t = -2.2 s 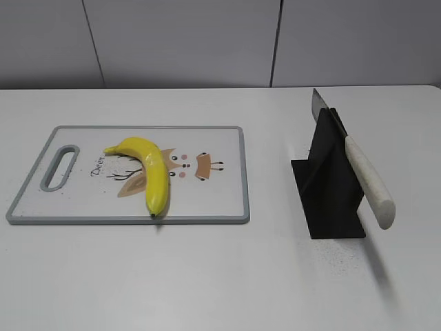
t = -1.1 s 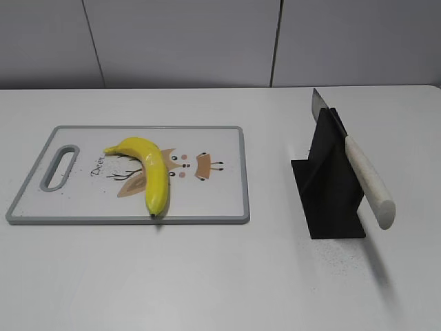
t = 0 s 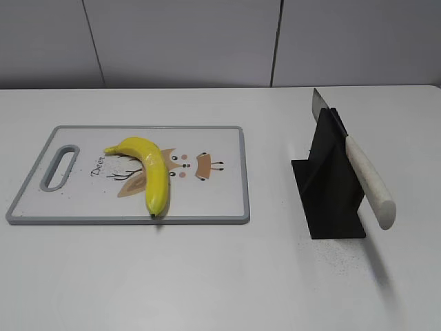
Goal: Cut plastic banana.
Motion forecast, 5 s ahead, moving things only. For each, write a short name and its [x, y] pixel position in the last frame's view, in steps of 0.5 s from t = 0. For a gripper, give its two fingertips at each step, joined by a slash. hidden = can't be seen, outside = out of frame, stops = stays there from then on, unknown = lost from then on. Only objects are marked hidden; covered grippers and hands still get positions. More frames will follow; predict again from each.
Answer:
white-handled knife: [356, 160] [356, 160] [356, 160] [356, 161] [357, 162] [362, 150] [372, 104] [355, 56] [291, 44] [219, 61] [188, 94]
robot's left gripper: outside outside outside outside outside outside outside outside outside outside [103, 57]/[104, 92]
robot's right gripper: outside outside [376, 184]/[424, 180] [351, 200]/[392, 198] [358, 213]/[372, 213] [362, 198]/[376, 199] [380, 143]/[394, 142] [384, 90]/[397, 87] [344, 64]/[350, 57] [290, 70]/[289, 62] [245, 100]/[244, 93]

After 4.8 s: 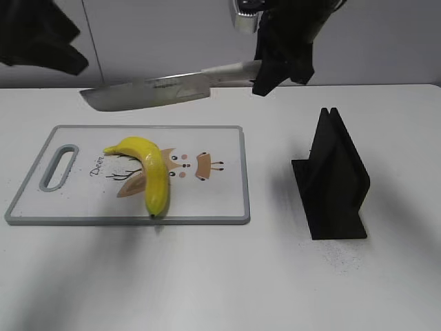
white-handled knife: [189, 85] [188, 107] [187, 128] [186, 149] [186, 150] [185, 149] [184, 144] [178, 121] [181, 101] [188, 71] [208, 35]
robot's left gripper: [63, 26]/[70, 66] [115, 87]/[115, 112] [121, 113]/[121, 114] [130, 166]/[130, 166] [133, 170]/[133, 170] [134, 171]/[134, 172] [132, 170]/[132, 171] [123, 146]/[123, 146] [122, 96]/[133, 130] [91, 14]/[115, 55] outside
robot's right gripper: [261, 89]/[259, 81] [244, 103]/[243, 96] [242, 108]/[241, 101] [243, 164]/[242, 158] [244, 169]/[243, 163] [244, 170]/[243, 163] [241, 155]/[240, 149] [234, 133]/[234, 125] [235, 102]/[236, 93] [243, 95]/[244, 88] [248, 51]/[253, 46]

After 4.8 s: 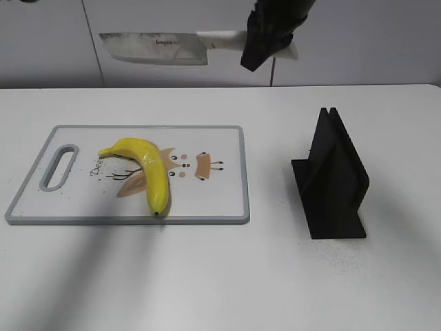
white-handled knife: [193, 47] [229, 16] [268, 22] [313, 60] [349, 99] [368, 119] [386, 110] [379, 113] [372, 115] [362, 137] [362, 153]
robot's right gripper: [246, 69]/[249, 62] [251, 29]/[259, 26] [273, 46]/[285, 47] [322, 95]/[335, 95] [367, 134]/[382, 134] [384, 167]/[399, 167] [410, 155]/[425, 155] [378, 162]/[393, 162] [377, 148]/[392, 149] [367, 171]/[381, 171] [367, 183]/[380, 184]

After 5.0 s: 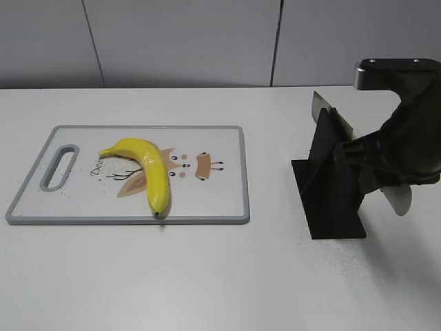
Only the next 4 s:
white-handled knife: [362, 153] [359, 161] [359, 165] stops
robot's right gripper: [367, 183]/[380, 184] [368, 192]/[383, 192] [343, 189]/[399, 189] [371, 132]/[429, 123] outside outside outside stops

